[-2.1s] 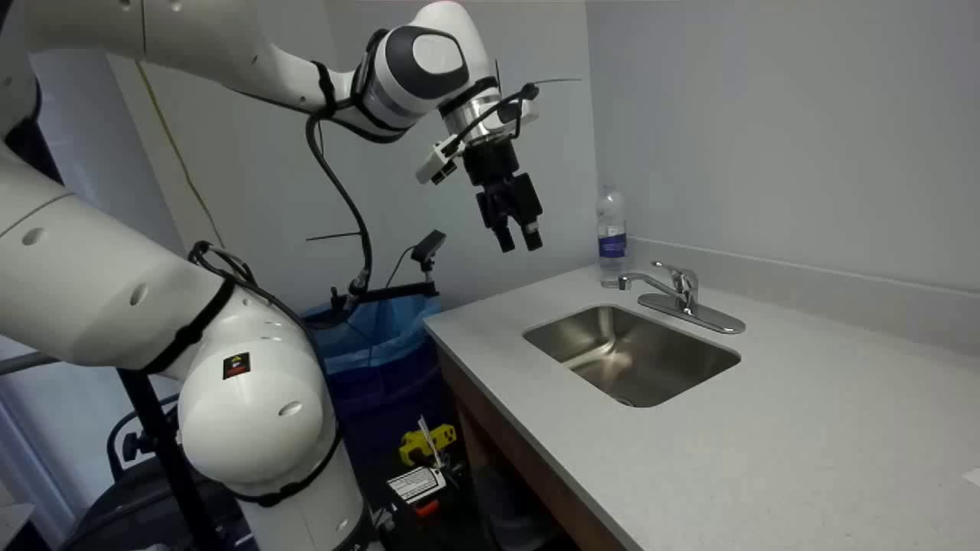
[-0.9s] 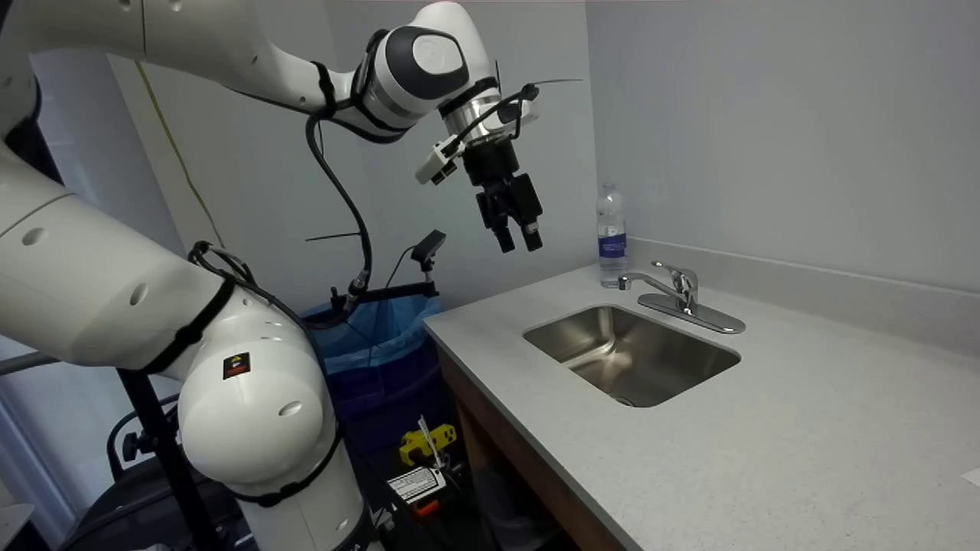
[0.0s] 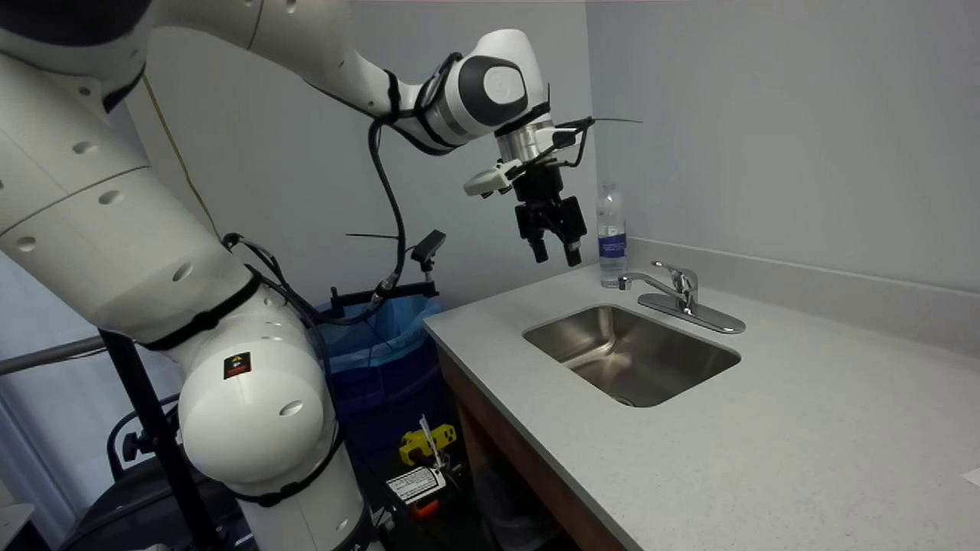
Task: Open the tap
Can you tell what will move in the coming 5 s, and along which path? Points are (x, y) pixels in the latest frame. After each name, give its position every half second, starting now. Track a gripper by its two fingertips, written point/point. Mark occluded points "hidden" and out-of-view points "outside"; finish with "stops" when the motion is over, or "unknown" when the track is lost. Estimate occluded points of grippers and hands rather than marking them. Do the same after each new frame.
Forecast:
gripper: (574, 263)/(544, 260) (641, 252)/(604, 247) (648, 254)/(610, 249) (647, 258)/(610, 253) (644, 273)/(612, 265) (651, 280)/(625, 270) (662, 274)/(638, 262) (655, 272)/(630, 260) (655, 271)/(631, 259) (655, 272)/(634, 259) (665, 260)/(648, 243)

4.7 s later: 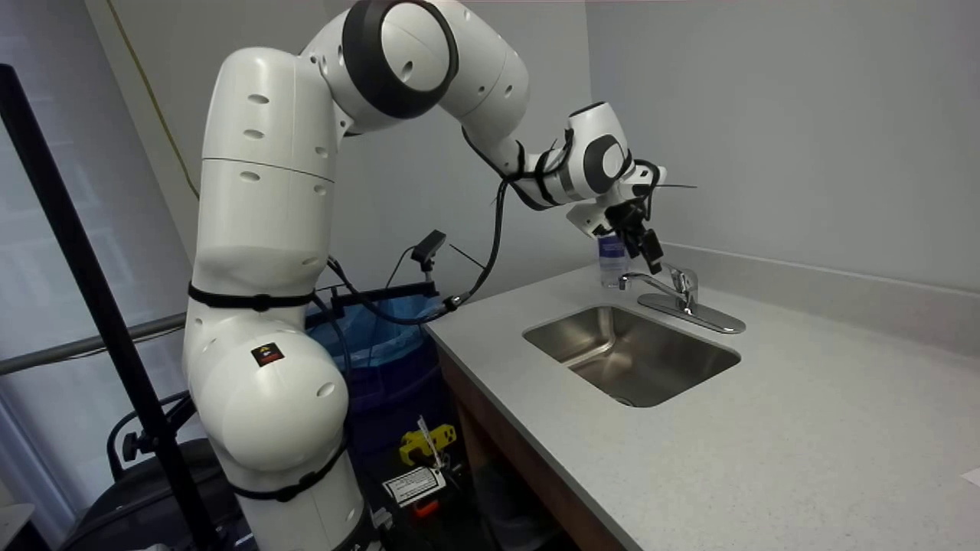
gripper: (656, 270)/(636, 256) (671, 255)/(655, 238) (675, 251)/(660, 234) (671, 263)/(654, 247) (665, 264)/(648, 248) (650, 256)/(633, 241) (635, 248)/(618, 234) (635, 250)/(617, 236) (650, 257)/(631, 245) (677, 233)/(651, 223) (681, 217)/(652, 205)

